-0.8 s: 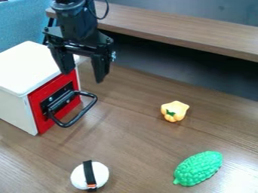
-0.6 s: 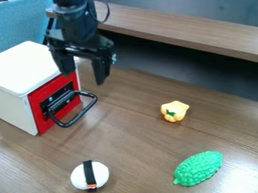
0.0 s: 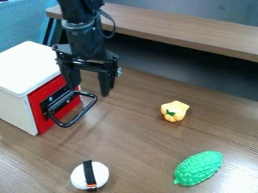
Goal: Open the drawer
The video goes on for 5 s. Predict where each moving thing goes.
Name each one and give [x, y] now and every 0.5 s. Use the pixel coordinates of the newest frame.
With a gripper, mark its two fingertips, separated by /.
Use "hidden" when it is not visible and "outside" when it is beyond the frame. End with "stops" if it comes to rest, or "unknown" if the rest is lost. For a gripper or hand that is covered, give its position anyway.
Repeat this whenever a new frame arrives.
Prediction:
wooden drawer with red front and black handle: [37, 93] [37, 93] [37, 93] [37, 93] [37, 93] [37, 93] [46, 97] [57, 103] [68, 108] [74, 111] [76, 112]
black robot gripper: [74, 89]/[105, 96] [71, 91]/[100, 101] [69, 105]/[97, 116] [68, 110]/[94, 122] [67, 116]/[92, 128] [73, 125]/[98, 135] [85, 136]/[110, 147] [99, 147]/[123, 159] [112, 156]/[135, 171] [113, 143]/[139, 158] [105, 115]/[134, 127]

